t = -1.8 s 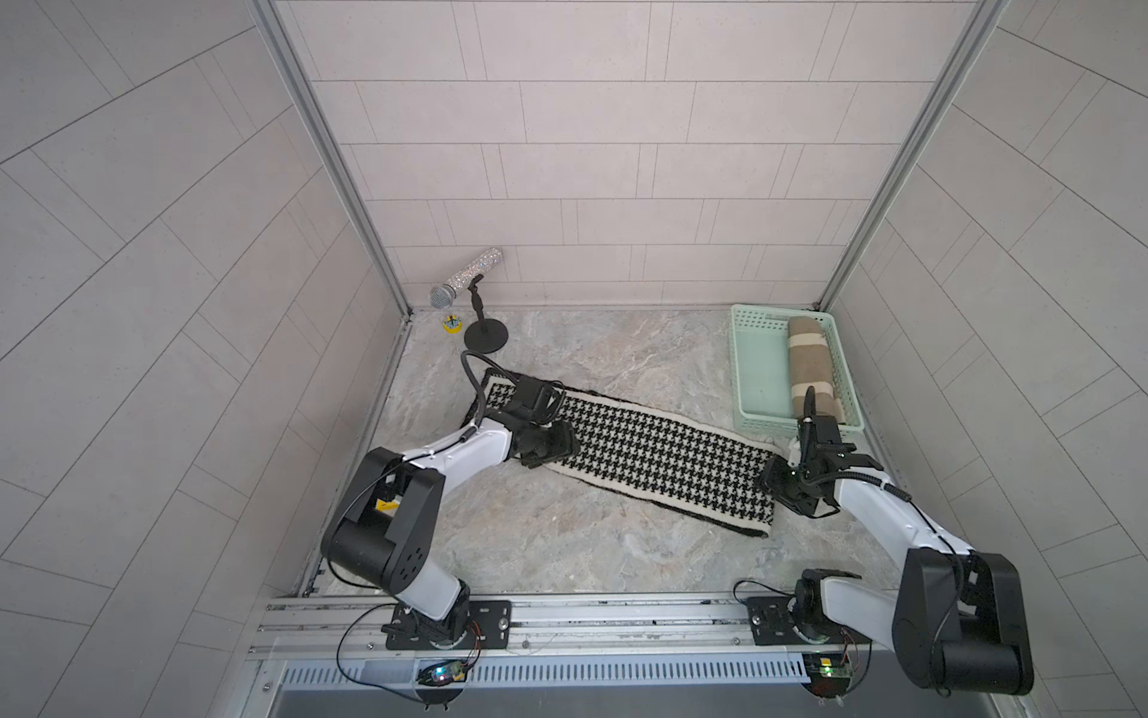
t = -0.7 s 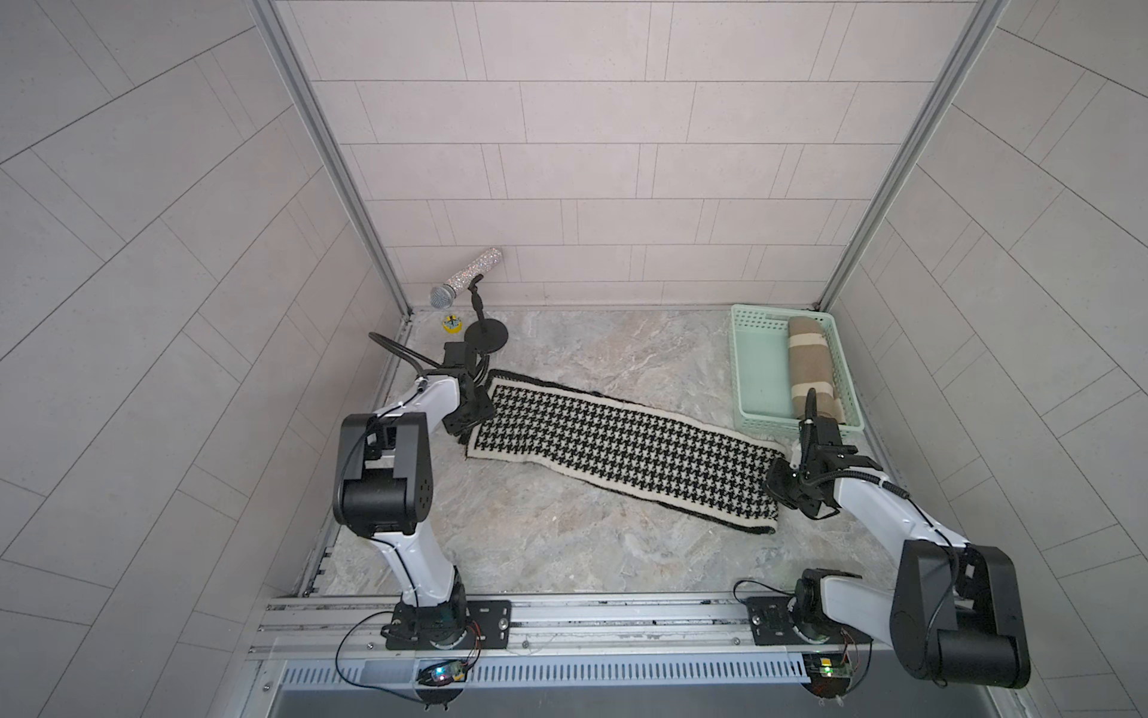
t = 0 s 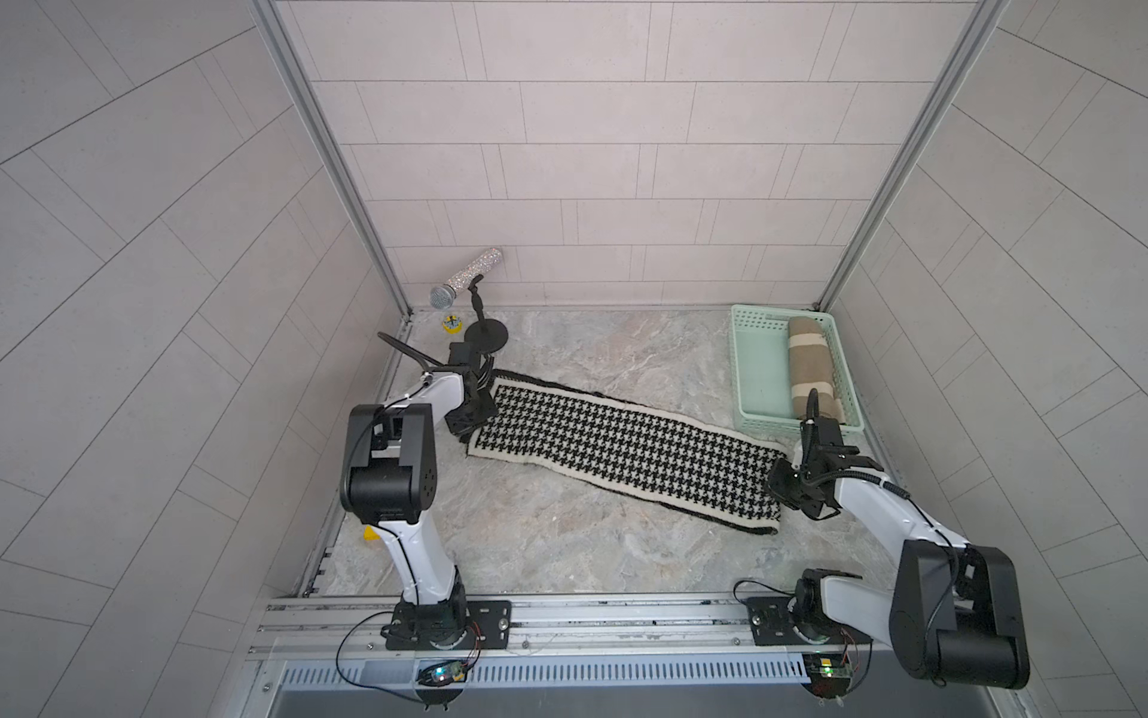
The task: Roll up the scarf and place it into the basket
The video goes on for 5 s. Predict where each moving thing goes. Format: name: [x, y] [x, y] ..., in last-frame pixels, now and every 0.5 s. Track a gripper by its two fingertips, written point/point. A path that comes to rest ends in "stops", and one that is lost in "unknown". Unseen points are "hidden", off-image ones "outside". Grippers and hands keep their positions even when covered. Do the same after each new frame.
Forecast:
black and white patterned scarf: [626, 451] [628, 449] [630, 445] [660, 451] [677, 461] [657, 457] [644, 454] [644, 454] [644, 454] [635, 452] [621, 443]
left gripper: [490, 413]/[470, 436] [493, 390]/[472, 416] [495, 387]/[476, 417] [499, 359]/[509, 377] [502, 354]/[514, 369] [502, 357]/[519, 375] [502, 359]/[522, 379] [523, 369]/[539, 388] [567, 410]/[568, 429] [583, 425]/[573, 444] [577, 391]/[575, 411]
right gripper: [778, 465]/[771, 486] [782, 467]/[775, 488] [784, 455]/[779, 478] [803, 435]/[799, 458] [749, 422]/[754, 445] [646, 425]/[657, 442] [573, 428]/[586, 443] [602, 412]/[608, 433] [681, 424]/[681, 445] [701, 465]/[699, 486] [677, 467]/[674, 489]

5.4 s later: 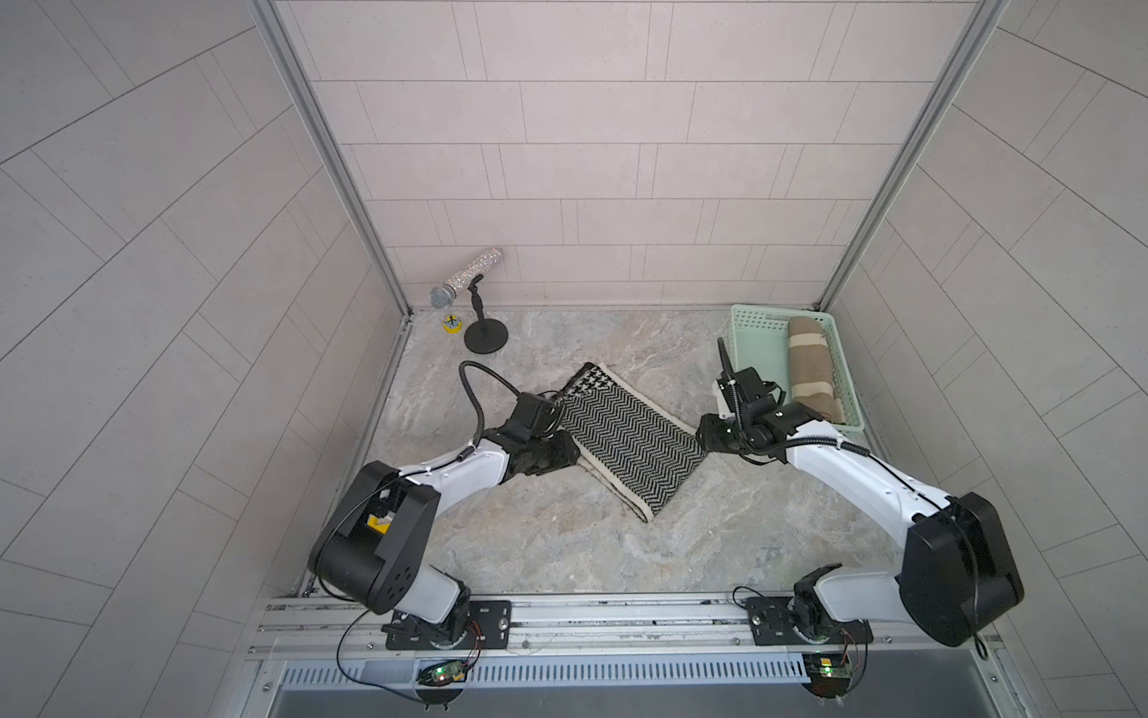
black and white patterned scarf: [630, 440] [631, 433] [622, 430] [617, 429] [616, 428] [613, 421] [612, 416] [613, 415] [613, 415] [607, 410] [595, 414]
left gripper: [574, 440]/[574, 460] [576, 402]/[578, 420] [542, 364]/[550, 381] [513, 348]/[525, 363] [500, 365]/[514, 380] [506, 401]/[522, 420] [521, 425]/[536, 445] [537, 423]/[546, 443] [553, 422]/[557, 440] [553, 420]/[556, 436] [521, 392]/[533, 409]
right gripper: [703, 424]/[700, 443] [687, 445]/[689, 468] [656, 480]/[666, 501] [618, 496]/[635, 507] [582, 485]/[600, 479] [583, 469]/[601, 475] [595, 470]/[612, 489] [591, 484]/[610, 503] [587, 498]/[608, 516] [566, 470]/[588, 461] [560, 457]/[581, 445]

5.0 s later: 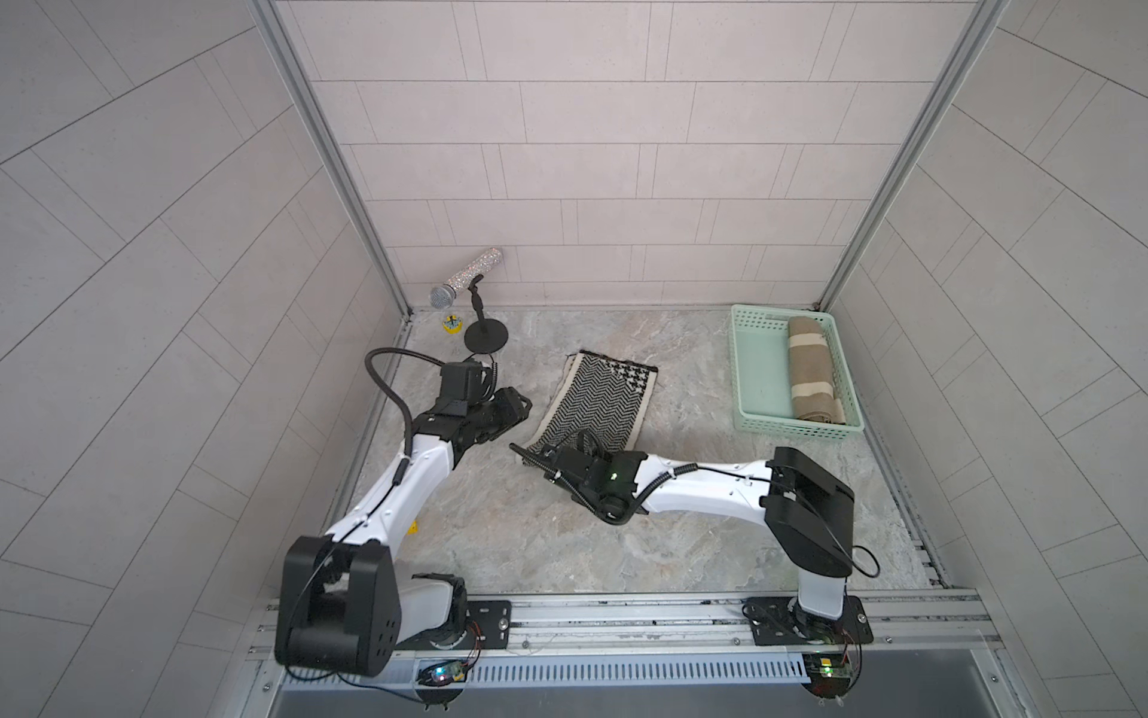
black and white patterned scarf: [594, 415] [585, 438] [594, 432] [597, 431] [596, 430] [595, 429] [593, 428] [592, 428] [600, 437] [610, 441] [622, 433]
left gripper: [518, 390]/[531, 407] [515, 448]/[527, 464] [546, 459]/[549, 477] [556, 445]/[556, 465] [560, 442]/[558, 461] [562, 439]/[560, 459] [563, 439]/[561, 458] [563, 438]/[561, 457] [556, 431]/[557, 450] [555, 426]/[558, 445] [569, 428]/[570, 447]
right gripper: [560, 456]/[581, 443] [582, 490]/[601, 510] [590, 470]/[601, 490] [595, 469]/[606, 489] [613, 477]/[628, 497] [608, 482]/[626, 496] [576, 484]/[596, 487] [549, 486]/[570, 478] [575, 480]/[591, 485] [597, 475]/[610, 488] [607, 469]/[622, 482]

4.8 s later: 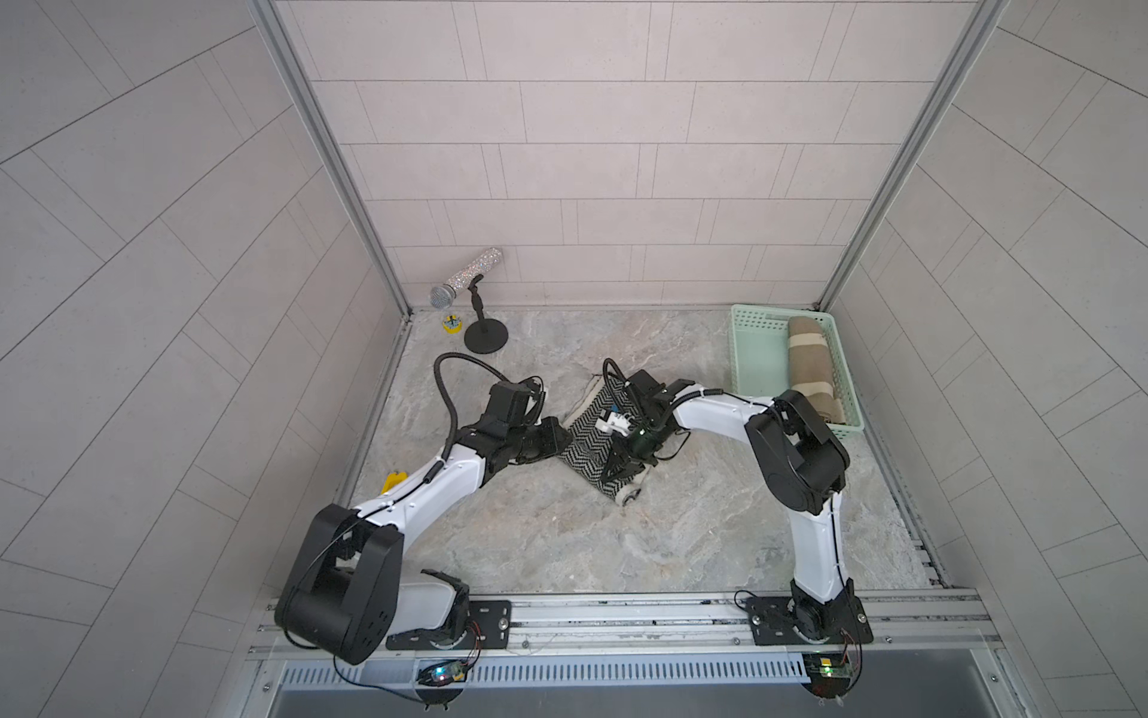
black and white patterned scarf: [619, 434] [629, 429] [640, 427] [640, 423] [637, 418] [640, 417] [635, 428] [629, 442] [625, 446] [615, 449] [610, 448]
left gripper: [565, 427]/[567, 445] [577, 431]/[577, 450] [584, 424]/[584, 443] [580, 424]/[580, 444] [574, 427]/[574, 447] [578, 426]/[577, 446] [574, 429]/[574, 448] [568, 431]/[569, 449] [563, 431]/[561, 452] [552, 435]/[545, 458] [551, 437]/[544, 460]
right gripper: [606, 472]/[621, 485] [610, 464]/[624, 476] [607, 454]/[624, 465] [579, 443]/[599, 432] [575, 452]/[597, 440] [586, 454]/[606, 459] [596, 472]/[612, 488] [604, 482]/[618, 497] [604, 483]/[621, 495] [561, 507]/[586, 496] [551, 508]/[576, 499]

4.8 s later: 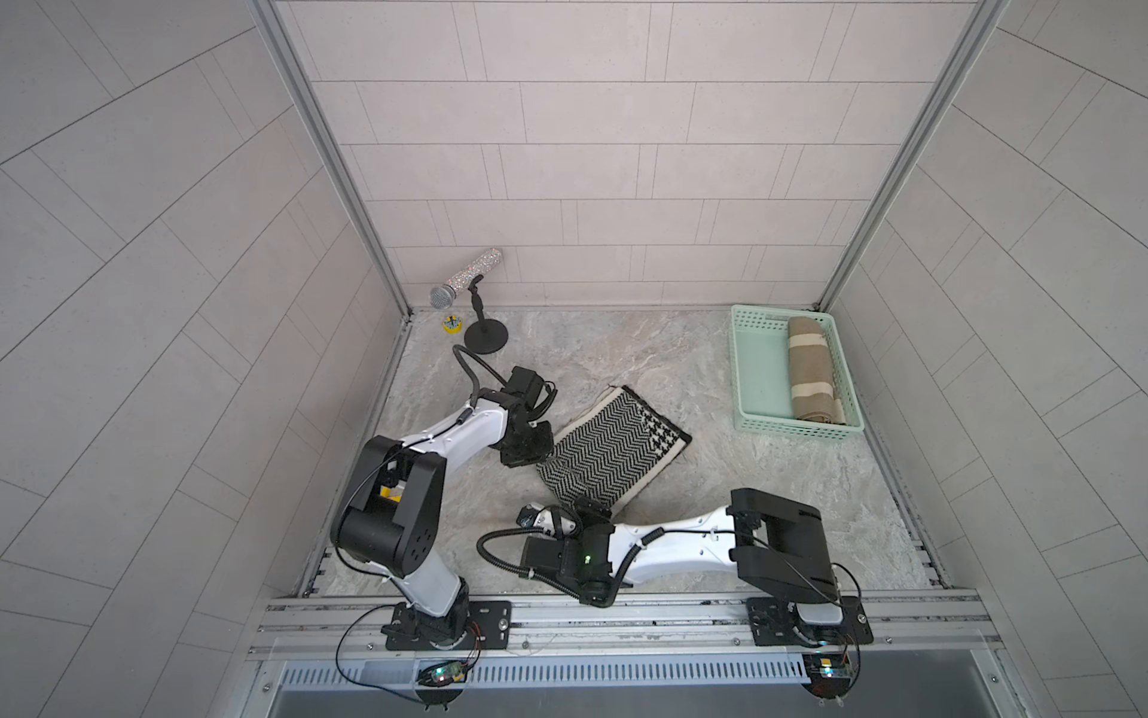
black and white patterned scarf: [612, 452] [606, 440] [608, 449] [618, 457] [623, 453] [626, 450] [628, 449] [628, 449] [621, 445] [630, 452] [641, 461]
left gripper: [551, 438]/[542, 461] [553, 434]/[547, 458] [536, 406]/[542, 427] [565, 429]/[571, 447] [578, 434]/[580, 454] [581, 433]/[583, 452] [581, 433]/[583, 452] [581, 433]/[583, 452] [569, 413]/[576, 433] [554, 409]/[563, 427] [599, 429]/[599, 448]
right gripper: [549, 519]/[576, 508] [554, 486]/[578, 481] [599, 486]/[615, 503] [596, 483]/[612, 497] [600, 481]/[616, 494] [605, 471]/[621, 483] [570, 490]/[594, 486] [567, 494]/[592, 486] [576, 474]/[597, 461] [615, 490]/[630, 503] [621, 493]/[635, 505]

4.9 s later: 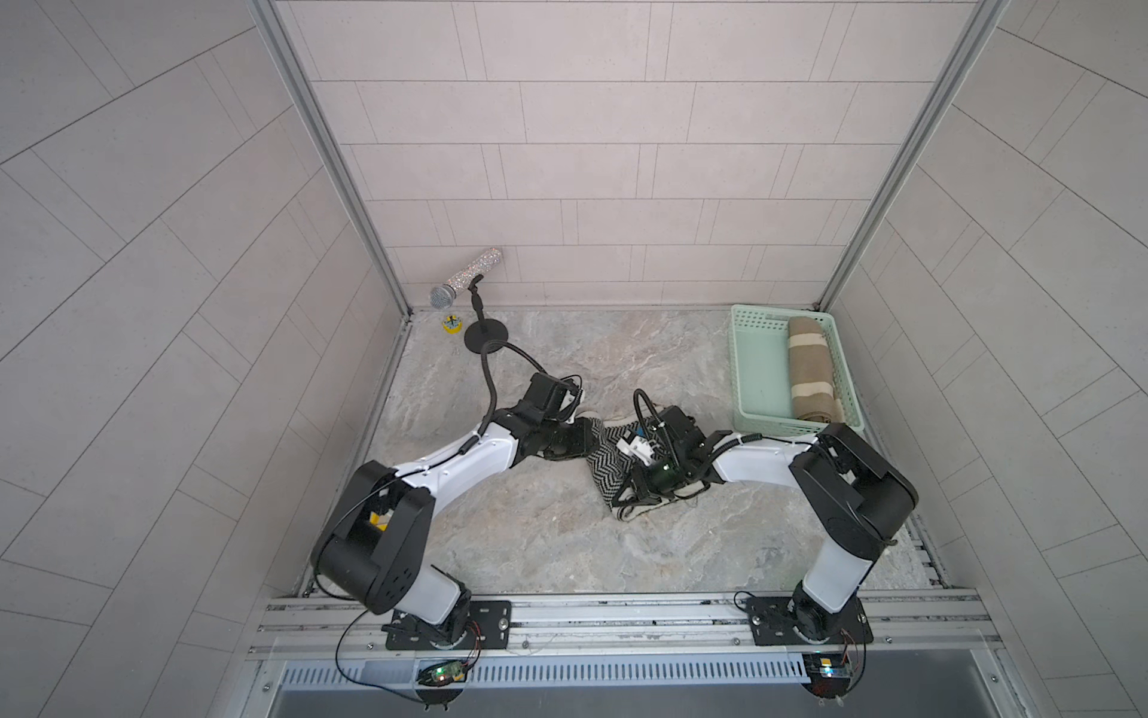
black and white patterned scarf: [640, 461] [644, 461] [645, 458] [646, 457] [644, 451] [643, 453] [652, 461] [658, 466] [633, 468] [604, 471] [595, 468]
left gripper: [596, 429]/[596, 449] [612, 427]/[612, 447] [613, 427]/[614, 447] [613, 427]/[615, 447] [613, 423]/[617, 443] [582, 396]/[590, 414] [596, 411]/[600, 429] [613, 424]/[613, 443] [590, 428]/[590, 449] [575, 438]/[562, 456] [570, 440]/[552, 456]
right gripper: [619, 494]/[633, 506] [628, 490]/[642, 503] [604, 488]/[625, 489] [585, 494]/[610, 487] [590, 490]/[614, 483] [622, 500]/[638, 511] [636, 495]/[650, 509] [639, 492]/[653, 504] [622, 492]/[637, 504] [600, 506]/[616, 519] [581, 528]/[600, 550]

